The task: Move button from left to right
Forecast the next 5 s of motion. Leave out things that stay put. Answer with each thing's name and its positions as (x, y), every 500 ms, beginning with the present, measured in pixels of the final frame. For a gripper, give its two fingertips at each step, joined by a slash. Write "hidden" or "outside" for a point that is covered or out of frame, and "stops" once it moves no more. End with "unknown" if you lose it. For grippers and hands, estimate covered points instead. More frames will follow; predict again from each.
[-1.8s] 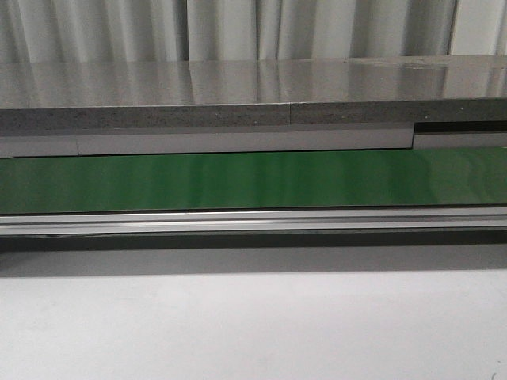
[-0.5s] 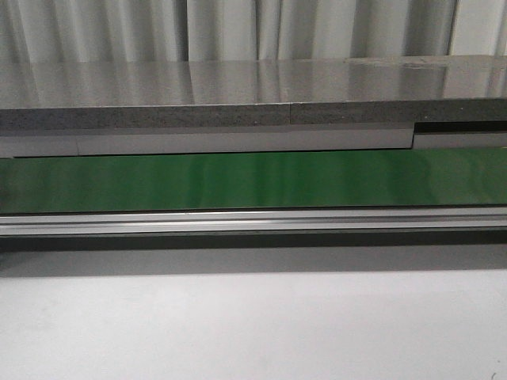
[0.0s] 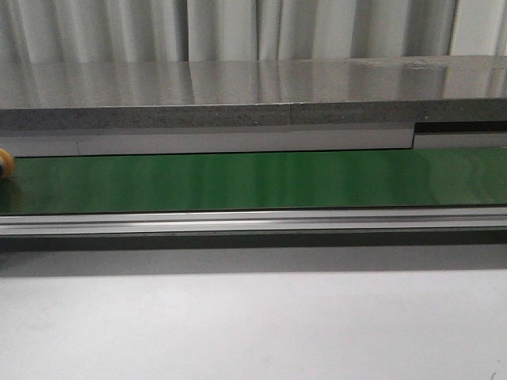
black push button with yellow cap: (4, 165) (17, 173) (47, 174) (77, 175) (114, 174) (152, 173) (189, 172) (223, 171) (257, 171) (291, 170) (320, 169)
robot's right gripper: outside outside outside outside outside outside outside outside outside outside (449, 88)/outside

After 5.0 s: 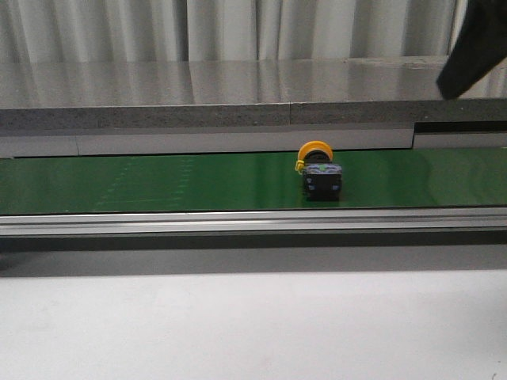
black push button with yellow cap: (320, 169) (353, 169) (380, 169) hidden hidden hidden hidden hidden hidden hidden hidden
robot's right gripper: (449, 88)/outside (342, 143)/(402, 147) (347, 182)/(390, 179) (402, 154)/(435, 149) outside outside outside outside outside outside outside

